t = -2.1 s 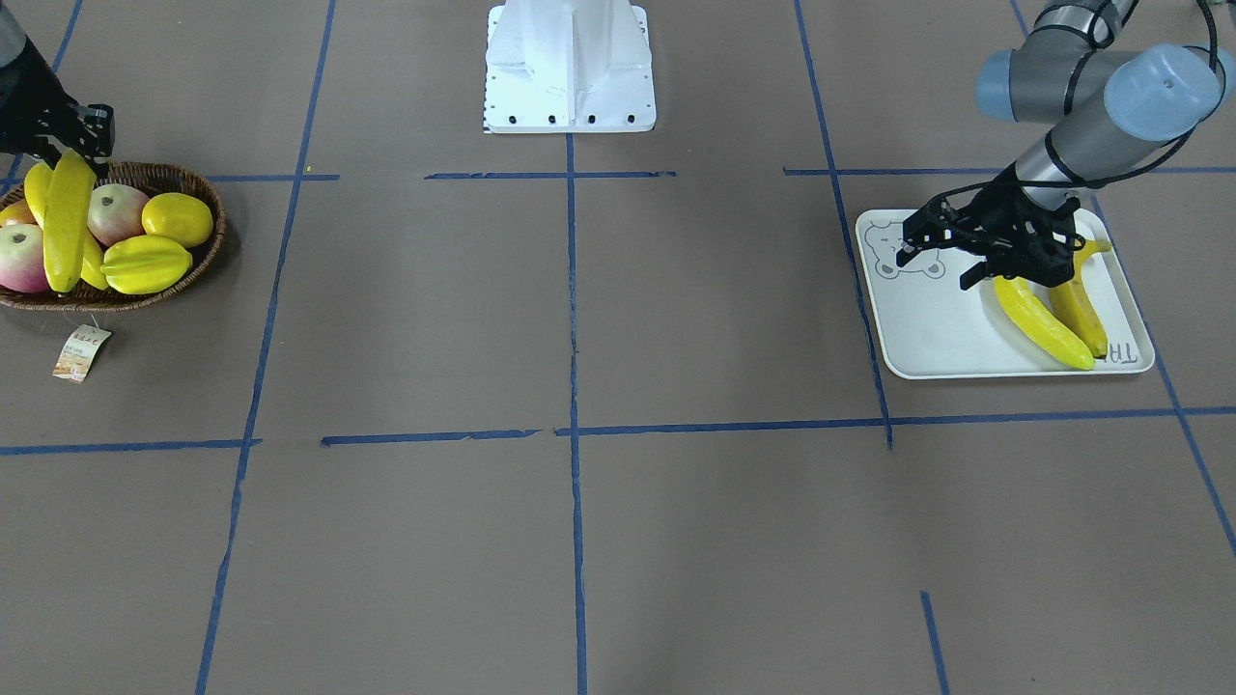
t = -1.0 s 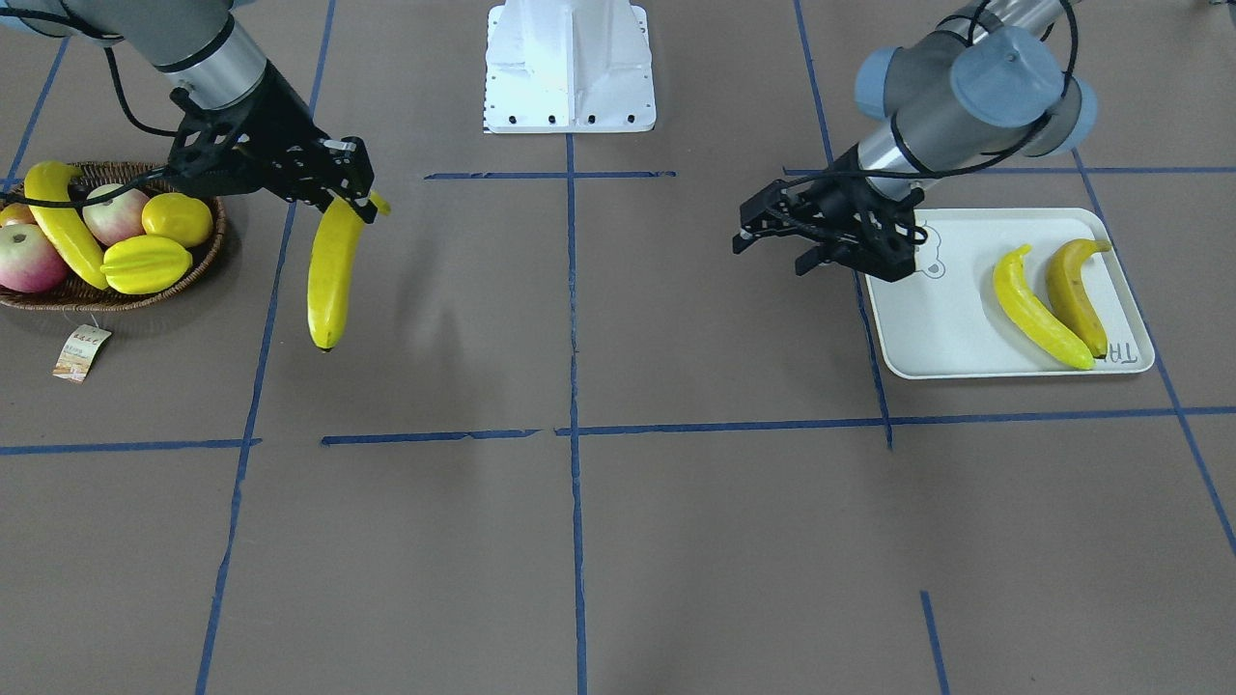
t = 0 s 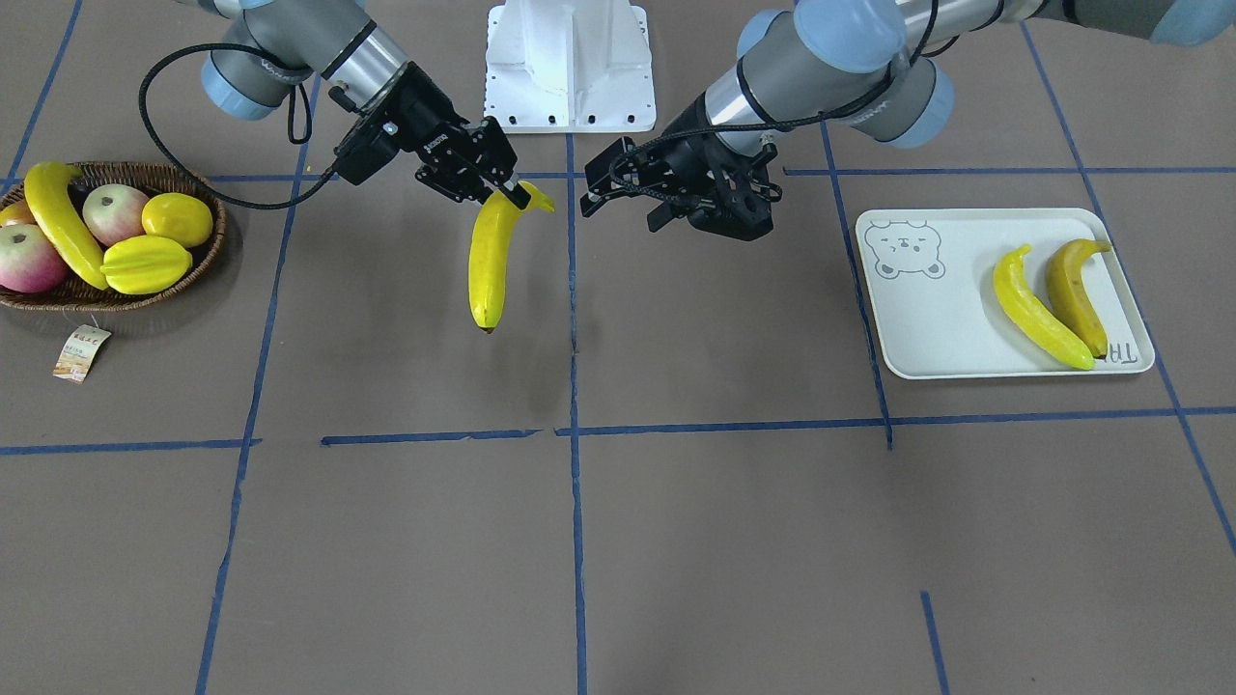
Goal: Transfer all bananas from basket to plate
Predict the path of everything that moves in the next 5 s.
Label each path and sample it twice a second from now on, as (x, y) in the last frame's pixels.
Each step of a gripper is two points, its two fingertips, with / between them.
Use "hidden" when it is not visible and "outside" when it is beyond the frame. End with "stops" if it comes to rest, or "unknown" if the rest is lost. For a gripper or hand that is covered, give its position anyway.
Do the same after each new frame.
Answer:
yellow banana: (492, 253) (503, 247) (514, 240) (524, 234) (523, 234) (529, 237) (565, 254) (600, 271) (644, 283) (745, 263) (845, 244)
robot's left gripper: (648, 225)/(586, 211) (584, 238)/(521, 230) (560, 242)/(497, 237) (540, 246)/(491, 242) (528, 248)/(499, 246) (526, 247)/(501, 246) (526, 248)/(505, 246) (542, 255)/(521, 254) (647, 316)/(629, 319) (749, 290)/(728, 296) (848, 245)/(826, 250)
robot's right gripper: (526, 205)/(507, 215) (554, 186)/(535, 197) (560, 179)/(541, 191) (560, 178)/(542, 189) (560, 178)/(541, 189) (561, 175)/(542, 187) (565, 166)/(530, 189) (557, 167)/(512, 193) (490, 176)/(433, 184) (391, 209)/(323, 201) (295, 189)/(213, 182)

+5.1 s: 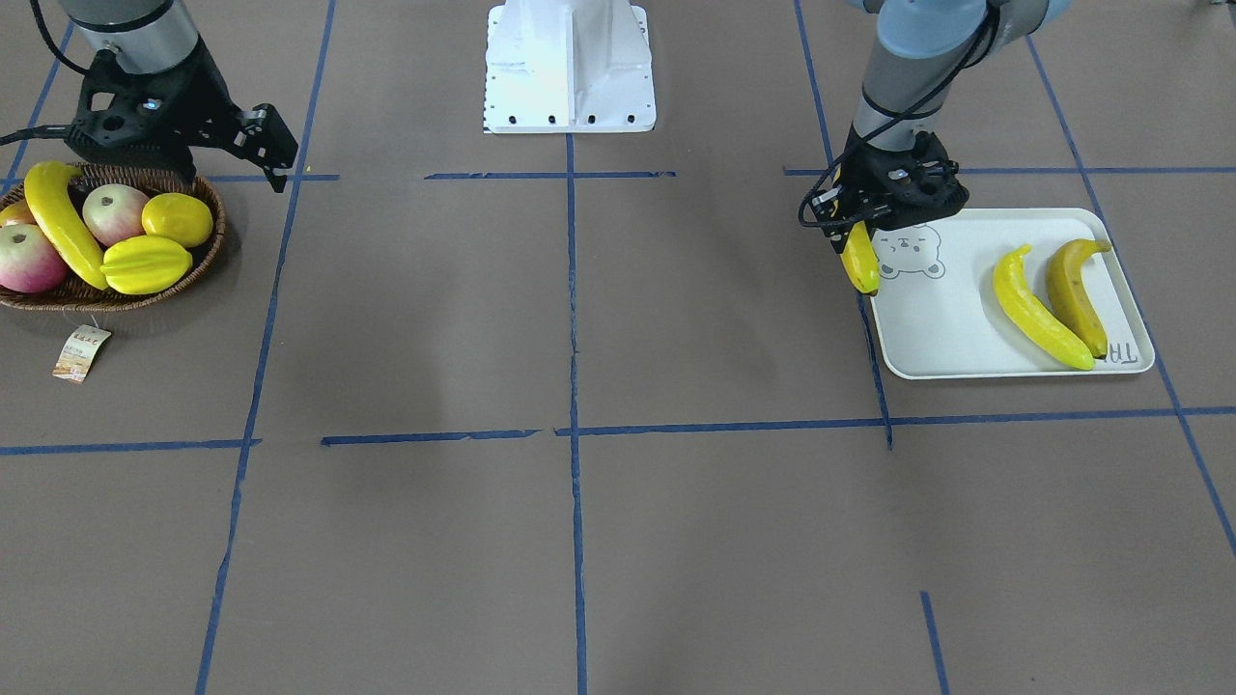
yellow banana: (857, 241) (907, 258) (945, 276) (976, 294) (1007, 313) stops
robot's left gripper: (858, 244)/(836, 249) (916, 269)/(898, 281) (979, 309)/(964, 321) (1025, 328)/(1013, 341) (1038, 335)/(1025, 353) (1055, 310)/(1018, 346) (1049, 261)/(995, 282) (1010, 219)/(937, 220) (915, 203)/(845, 194) (898, 204)/(829, 195) (894, 201)/(823, 193)
robot's right gripper: (283, 187)/(200, 180) (234, 181)/(148, 176) (233, 181)/(147, 176) (236, 180)/(149, 175) (238, 174)/(152, 170) (239, 173)/(152, 169) (212, 172)/(123, 169) (112, 139)/(18, 141) (69, 133)/outside (52, 180)/outside (57, 180)/outside

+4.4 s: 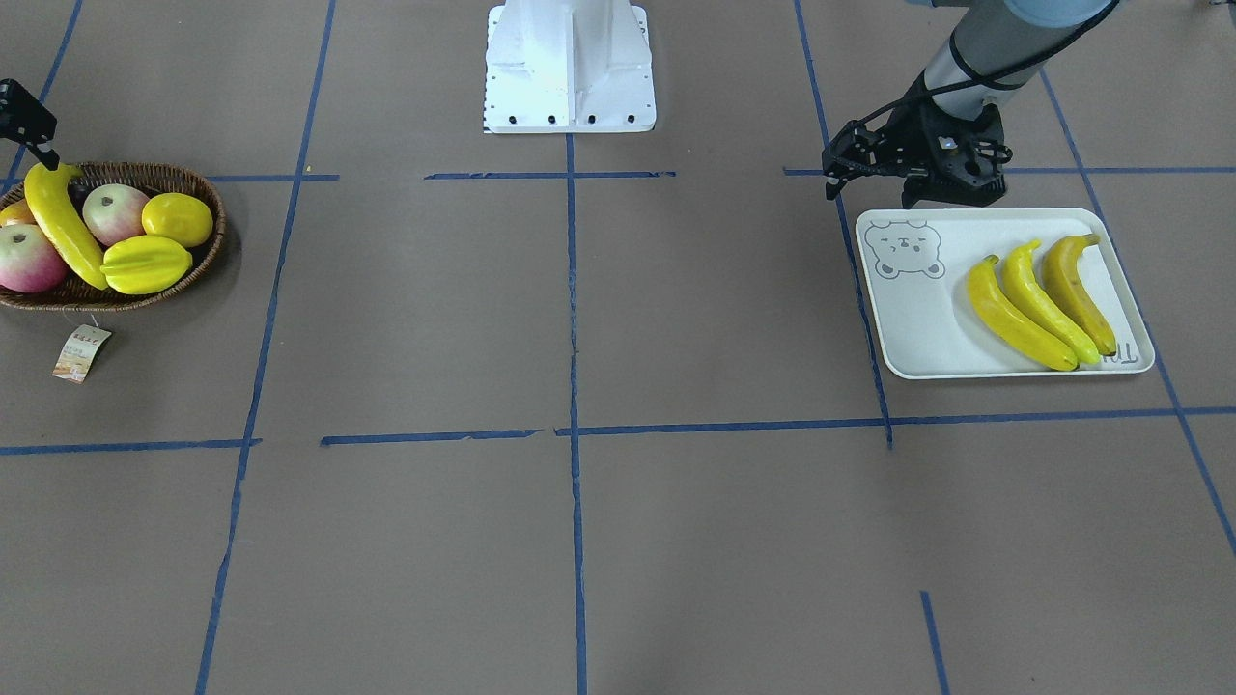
large yellow banana: (62, 224) (62, 224) (62, 224) (57, 223) (50, 222) (43, 220) (28, 227) (141, 235) (284, 243) (427, 251) (495, 219)
robot's left gripper: (900, 204)/(830, 195) (895, 202)/(825, 194) (892, 201)/(822, 194) (890, 202)/(820, 194) (890, 203)/(820, 195) (888, 202)/(818, 194) (866, 197)/(797, 188) (800, 184)/(731, 175) (720, 185)/(652, 169) (653, 208)/(589, 192) (597, 221)/(535, 217)
robot's right gripper: (54, 170)/outside (50, 182)/outside (77, 176)/(9, 190) (79, 186)/(32, 195) (76, 190)/(44, 197) (61, 179)/(30, 187) (45, 188)/(15, 198) (137, 219)/(110, 229) (295, 231)/(270, 240) (442, 207)/(418, 216) (525, 173)/(502, 185)

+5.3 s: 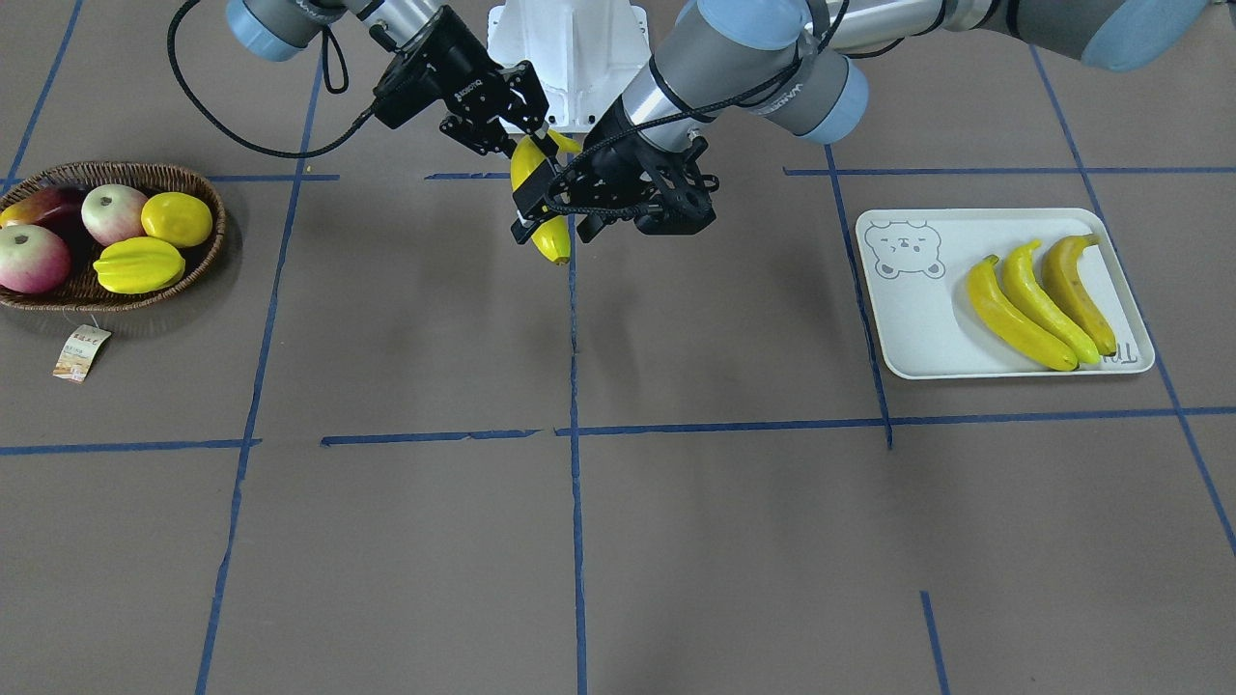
large yellow banana: (541, 197) (545, 194) (549, 191) (552, 189) (551, 191) (549, 193) (548, 193) (559, 198) (603, 218) (663, 235) (768, 248)
robot's left gripper: (579, 237)/(519, 237) (577, 245)/(519, 247) (568, 244)/(519, 246) (565, 245)/(523, 246) (562, 246)/(530, 248) (562, 246)/(531, 248) (558, 245)/(532, 246) (559, 246)/(535, 247) (600, 270)/(577, 273) (689, 282)/(665, 288) (832, 269)/(809, 282)
robot's right gripper: (553, 156)/(530, 169) (561, 151)/(539, 163) (566, 148)/(543, 161) (566, 150)/(543, 162) (565, 152)/(542, 165) (564, 153)/(541, 166) (563, 155)/(540, 167) (569, 143)/(520, 171) (541, 139)/(483, 162) (455, 175)/(389, 178) (356, 196)/(280, 192)

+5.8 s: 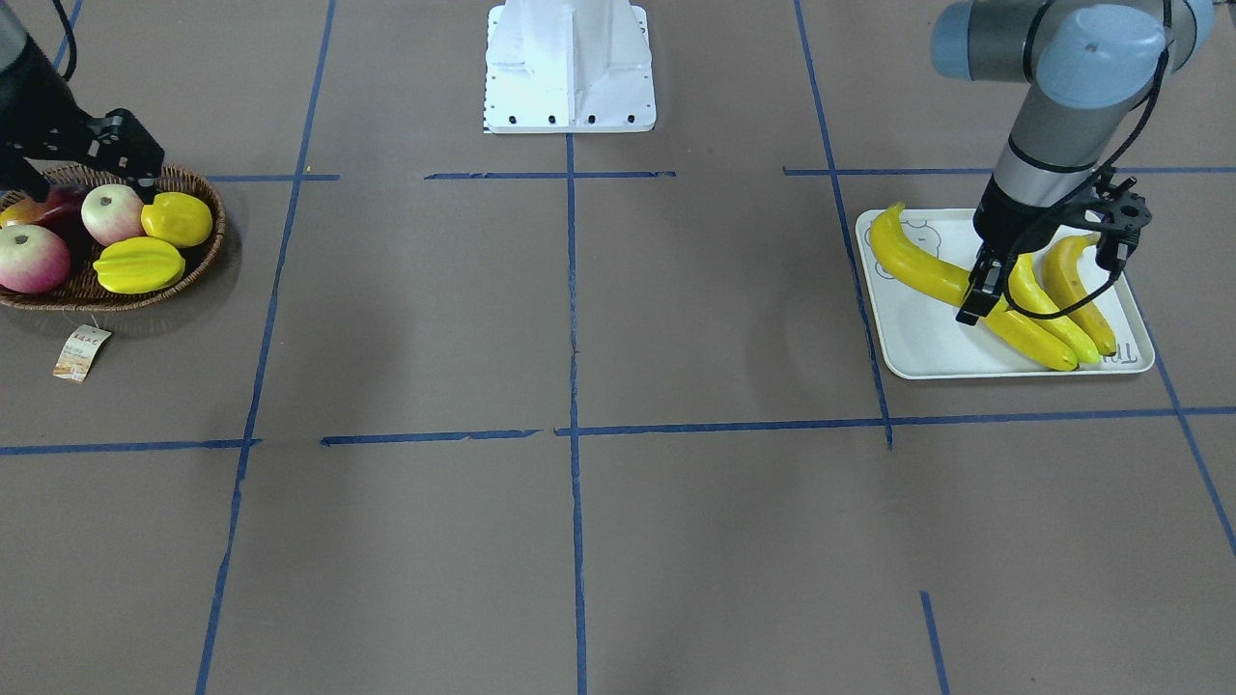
large yellow banana: (929, 268) (974, 318) (989, 328) (998, 332) stops
robot's left gripper: (971, 300)/(964, 321) (1017, 349)/(1013, 369) (1047, 358)/(1043, 378) (1051, 341)/(1046, 375) (1039, 305)/(1021, 346) (1091, 297)/(1049, 323) (1225, 270)/(1158, 274) outside outside outside outside
robot's right gripper: (151, 196)/(53, 195) (93, 191)/outside (91, 189)/outside (91, 189)/outside (86, 190)/outside (17, 181)/outside outside outside outside stops

